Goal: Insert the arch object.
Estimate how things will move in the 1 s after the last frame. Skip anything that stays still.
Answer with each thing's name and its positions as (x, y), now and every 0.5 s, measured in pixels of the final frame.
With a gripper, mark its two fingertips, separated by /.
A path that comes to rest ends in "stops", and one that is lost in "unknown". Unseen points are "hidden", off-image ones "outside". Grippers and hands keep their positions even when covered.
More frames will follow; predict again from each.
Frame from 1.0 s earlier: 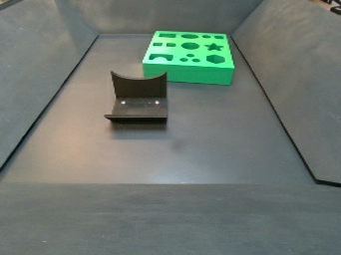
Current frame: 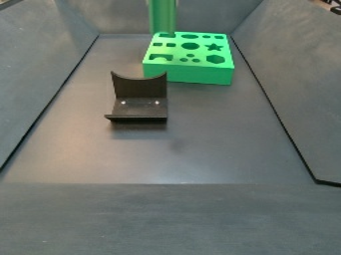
green arch peg: (162, 9) (161, 28) (159, 45)
robot gripper: (148, 5)/(177, 6) (147, 24)/(175, 25) (145, 40)/(173, 42)

